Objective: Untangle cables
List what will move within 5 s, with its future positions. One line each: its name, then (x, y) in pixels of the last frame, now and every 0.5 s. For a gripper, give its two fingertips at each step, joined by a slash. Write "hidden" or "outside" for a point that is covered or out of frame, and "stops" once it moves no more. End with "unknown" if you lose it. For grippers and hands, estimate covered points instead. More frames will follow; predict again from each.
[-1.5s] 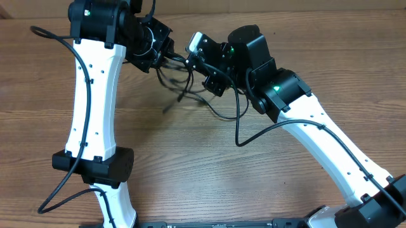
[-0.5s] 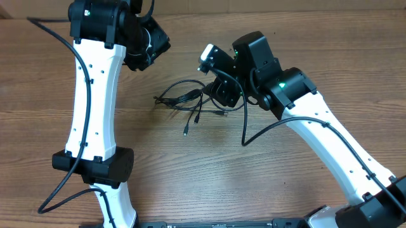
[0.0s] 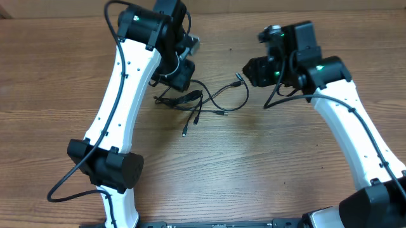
black cable with silver plugs: (207, 97) (207, 97) (207, 97) (207, 97) (207, 97) (207, 97) (206, 96) (210, 94) (220, 88) (224, 87) (225, 87)
black USB cable: (192, 102) (192, 102) (192, 102) (192, 102) (192, 102) (192, 101) (192, 100) (197, 97) (210, 89) (215, 89) (219, 90)
thin black cable: (185, 105) (185, 105) (185, 105) (185, 105) (185, 105) (185, 104) (186, 104) (192, 100) (209, 91) (215, 92) (219, 95)
robot's left gripper: (172, 83)/(186, 88) (174, 94)/(186, 103) (178, 95)/(189, 103) (179, 99)/(189, 106) (182, 99)/(188, 104) (183, 102)/(186, 104) (186, 102)/(186, 102) (195, 80)/(195, 80) (209, 70)/(210, 70) (219, 69)/(219, 69) (223, 68)/(223, 69)
robot's right gripper: (246, 71)/(263, 67) (249, 70)/(265, 68) (249, 70)/(265, 68) (249, 69)/(265, 67) (249, 69)/(265, 67) (249, 69)/(265, 67) (248, 70)/(262, 69) (234, 71)/(249, 78) (221, 67)/(232, 79) (224, 70)/(235, 81) (226, 72)/(236, 81)

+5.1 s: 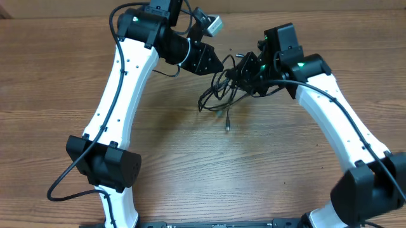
black cable with silver plugs: (226, 87) (226, 86) (225, 84) (225, 81) (226, 80) (228, 80) (225, 73) (220, 70) (213, 72) (206, 75) (199, 75)
black USB cable: (219, 91) (219, 89) (219, 87) (219, 84) (221, 83) (223, 82) (219, 77) (211, 73) (199, 77) (189, 79) (187, 79)
thin black cable: (219, 96) (219, 92) (218, 89) (218, 86) (220, 85) (221, 85) (219, 81) (213, 80) (202, 84) (193, 87) (191, 87)
robot's left gripper: (222, 68)/(222, 68) (218, 71)/(219, 71) (213, 79)/(213, 79) (203, 75)/(206, 75) (219, 81)/(225, 82) (213, 80)/(216, 81) (208, 77)/(208, 77) (173, 69)/(173, 69) (162, 69)/(163, 69) (154, 70)/(154, 70) (159, 70)/(159, 70)
robot's right gripper: (228, 77)/(232, 80) (229, 78)/(229, 78) (222, 66)/(222, 66) (222, 63)/(222, 63) (222, 60)/(222, 60) (221, 61)/(221, 61) (225, 65)/(225, 65) (245, 69)/(245, 69) (262, 67)/(262, 67) (282, 66)/(283, 66) (250, 59)/(266, 79)

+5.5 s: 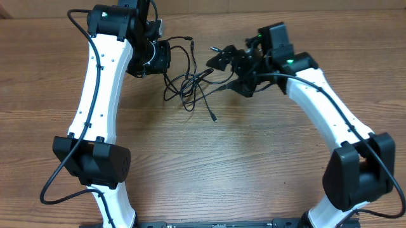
black cable with silver plugs: (200, 75) (200, 76) (199, 77) (200, 77) (203, 76) (228, 66) (232, 66) (228, 66) (227, 64) (224, 65) (220, 68)
black USB cable: (189, 79) (189, 80) (189, 80) (190, 80) (193, 80) (219, 70) (225, 68) (220, 70) (219, 72) (215, 74) (210, 76)
thin black cable: (192, 87) (192, 88) (193, 89) (194, 89) (198, 89) (222, 72) (226, 79) (223, 80) (224, 80) (220, 79) (214, 80)
robot's left gripper: (166, 71)/(166, 71) (171, 71)/(171, 71) (172, 71)/(172, 71) (172, 71)/(172, 71) (172, 72)/(172, 72) (170, 73)/(176, 72) (191, 74)/(201, 73) (202, 73)/(220, 73) (189, 82)/(203, 82) (182, 95)/(186, 95) (159, 94)/(162, 92)
robot's right gripper: (209, 65)/(227, 84) (192, 76)/(210, 93) (189, 83)/(202, 98) (194, 86)/(197, 89) (206, 87)/(206, 87) (229, 55)/(229, 55) (234, 50)/(234, 50) (226, 53)/(226, 53) (223, 47)/(223, 47) (236, 47)/(236, 47) (254, 45)/(254, 45)

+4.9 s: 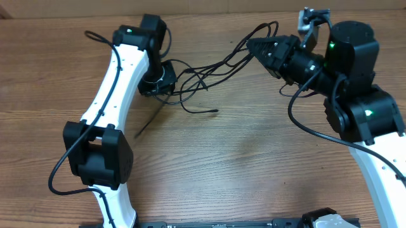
black cable with silver plugs: (219, 68) (226, 70) (239, 76) (252, 82) (246, 89) (238, 96) (234, 102) (236, 103) stops
black USB cable: (208, 77) (217, 76) (229, 82) (240, 88) (237, 97) (233, 107) (230, 115) (230, 119) stops
thin black cable: (213, 79) (220, 82) (234, 88) (248, 93) (242, 101) (235, 109) (231, 115) stops
robot's left gripper: (164, 93)/(165, 92) (164, 98)/(166, 96) (165, 104)/(169, 94) (157, 109)/(177, 85) (159, 98)/(186, 83) (137, 81)/(168, 68) (125, 81)/(159, 70) (125, 83)/(159, 71) stops
robot's right gripper: (251, 45)/(251, 45) (255, 46)/(255, 46) (257, 47)/(257, 47) (258, 47)/(258, 47) (270, 66)/(270, 66) (253, 62)/(253, 62) (210, 79)/(236, 85) (222, 82)/(252, 88) (228, 92)/(259, 92) (222, 103)/(248, 94) (230, 105)/(230, 105)

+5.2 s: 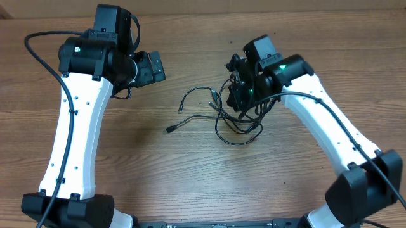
black cable with silver plugs: (240, 104) (231, 67) (235, 58) (273, 49) (285, 49) (289, 49) (297, 45) (336, 49) (365, 85) (390, 129) (381, 116)
black USB cable: (230, 118) (223, 107) (235, 126) (239, 130) stops
thin black cable: (233, 116) (235, 106) (239, 122) stops
robot's right gripper: (230, 102)/(230, 102) (233, 46)/(233, 46) outside outside outside outside outside outside outside outside outside

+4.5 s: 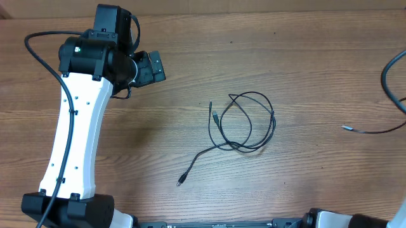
black cable with silver plugs: (390, 129) (381, 116) (382, 107) (385, 101) (384, 97) (383, 94) (377, 85) stops
robot's right gripper: outside outside outside outside outside (397, 23)/outside outside (369, 7)/(378, 24) (269, 60)/(292, 58) (252, 90)/(274, 83) (256, 101)/(269, 97)

